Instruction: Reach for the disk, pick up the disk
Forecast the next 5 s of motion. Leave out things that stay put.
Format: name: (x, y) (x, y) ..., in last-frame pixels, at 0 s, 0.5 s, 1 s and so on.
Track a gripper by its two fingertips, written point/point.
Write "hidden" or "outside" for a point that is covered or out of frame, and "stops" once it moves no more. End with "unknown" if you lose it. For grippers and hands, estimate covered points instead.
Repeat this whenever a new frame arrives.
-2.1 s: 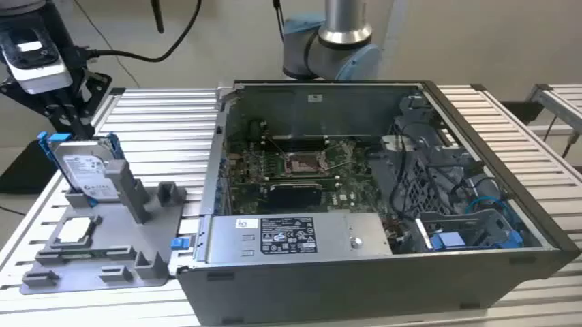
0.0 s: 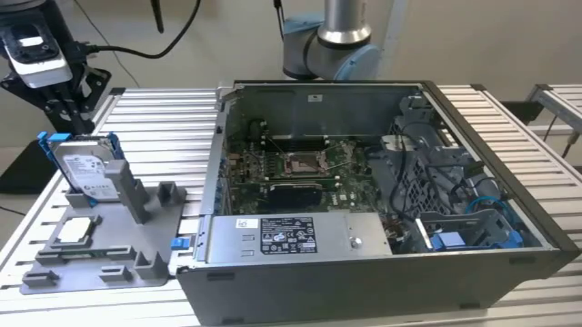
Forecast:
gripper: (98, 140)/(98, 140) (95, 136)/(95, 136) (90, 135)/(90, 135) (84, 134)/(84, 134) (78, 134)/(78, 134) (72, 134)/(72, 134) (65, 134)/(65, 134) (59, 133)/(59, 133) stops

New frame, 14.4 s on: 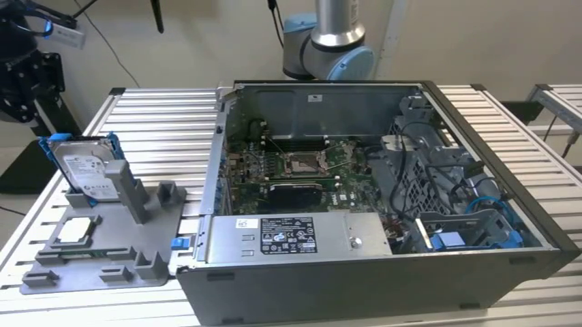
gripper: (60, 137)/(60, 137) (63, 142)/(63, 142) (69, 134)/(58, 152) (74, 126)/(54, 162) (76, 130)/(58, 166) (78, 132)/(61, 168) (80, 135)/(64, 171) (83, 138)/(68, 174) (85, 141)/(69, 177) (86, 145)/(71, 181) (87, 148)/(73, 184)

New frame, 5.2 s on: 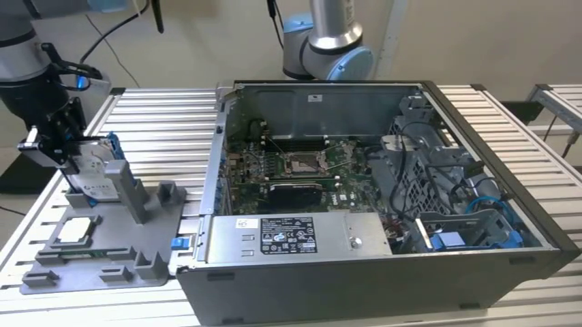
gripper: (88, 149)/(74, 185) (89, 151)/(76, 187) (89, 153)/(76, 189) (90, 153)/(77, 189) (86, 175)/(86, 175) (86, 175)/(86, 175) (86, 175)/(86, 175) (87, 173)/(87, 173) stops

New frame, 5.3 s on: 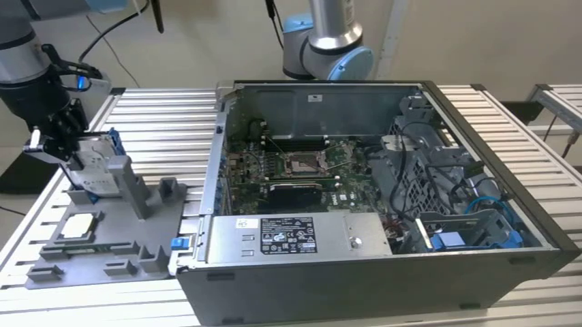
hard disk in blue caddy: (90, 163) (89, 160) (87, 157) (86, 154) (85, 151) (83, 147) (81, 143) (80, 141) (79, 139) stops
gripper: (85, 169)/(85, 169) (84, 166)/(84, 166) (81, 163)/(81, 163) (80, 160)/(80, 160) (77, 156)/(77, 156) (75, 153)/(75, 153) (73, 149)/(73, 149) (71, 146)/(71, 146) (70, 144)/(70, 144) stops

